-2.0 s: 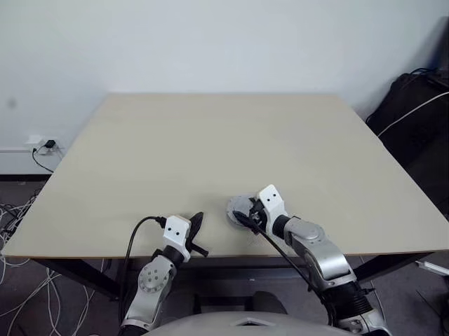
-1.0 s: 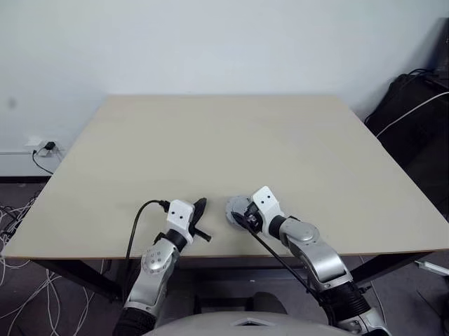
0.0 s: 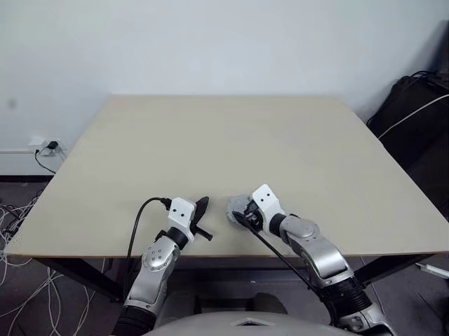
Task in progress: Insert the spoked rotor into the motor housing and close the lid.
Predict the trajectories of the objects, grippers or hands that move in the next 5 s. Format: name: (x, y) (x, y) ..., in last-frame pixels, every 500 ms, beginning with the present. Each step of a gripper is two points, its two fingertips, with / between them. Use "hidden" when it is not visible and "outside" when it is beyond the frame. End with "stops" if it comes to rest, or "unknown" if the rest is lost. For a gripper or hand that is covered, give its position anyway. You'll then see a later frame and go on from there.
left gripper: (208, 197)/(203, 201) (207, 198)/(202, 202) (216, 199)/(212, 203) (232, 201)/(226, 204) (237, 203)/(231, 205) (239, 204)/(233, 206) (240, 204)/(234, 207) (242, 204)/(235, 207) (241, 204)/(235, 207) (236, 200)/(229, 204) (237, 201)/(230, 204)
right gripper: (232, 211)/(248, 200) (233, 212)/(249, 200) (232, 211)/(248, 200) (229, 211)/(246, 200) (229, 211)/(246, 200) (234, 216)/(252, 205) (246, 222)/(268, 214) (249, 209)/(254, 217) (248, 204)/(253, 217) (242, 204)/(246, 219) (239, 207)/(244, 221)

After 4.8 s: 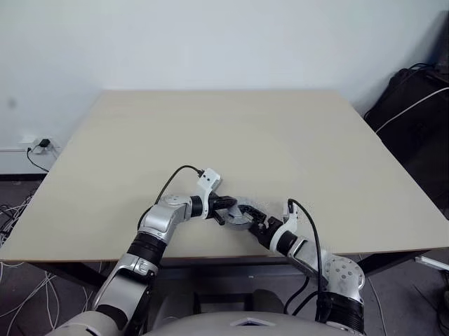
round grey motor housing with lid: (239, 213) (240, 213) (233, 203) (227, 194) (220, 187) (214, 198) (209, 208) (209, 209) (208, 210) (207, 210) (205, 208)
left gripper: (237, 201)/(230, 204) (237, 201)/(231, 204) (222, 201)/(217, 206) (207, 201)/(203, 208) (193, 197)/(192, 207) (197, 196)/(195, 208) (201, 195)/(198, 209) stops
right gripper: (238, 205)/(243, 220) (241, 210)/(246, 223) (236, 201)/(240, 214) (231, 191)/(234, 206) (227, 184)/(229, 200) (219, 195)/(222, 210) (213, 204)/(217, 218) (213, 205)/(217, 219) (212, 207)/(216, 220) (211, 207)/(216, 220) (213, 200)/(219, 216)

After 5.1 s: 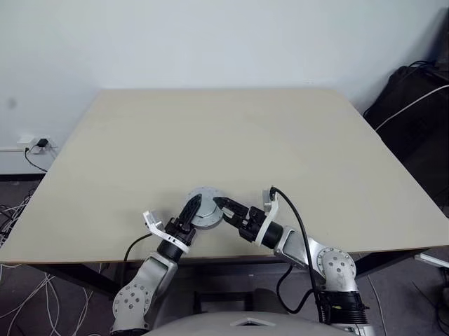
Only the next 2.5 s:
round grey motor housing with lid: (205, 208) (182, 197) (161, 165) (168, 165) (168, 172) (164, 181)
left gripper: (201, 194)/(197, 209) (177, 184)/(175, 199) (154, 157)/(156, 169) (161, 154)/(162, 168) (163, 157)/(163, 175) (166, 189)/(162, 202)
right gripper: (213, 199)/(220, 216) (222, 208)/(227, 216) (225, 206)/(248, 196) (229, 210)/(251, 198) (228, 213)/(251, 200) (227, 215)/(250, 203)

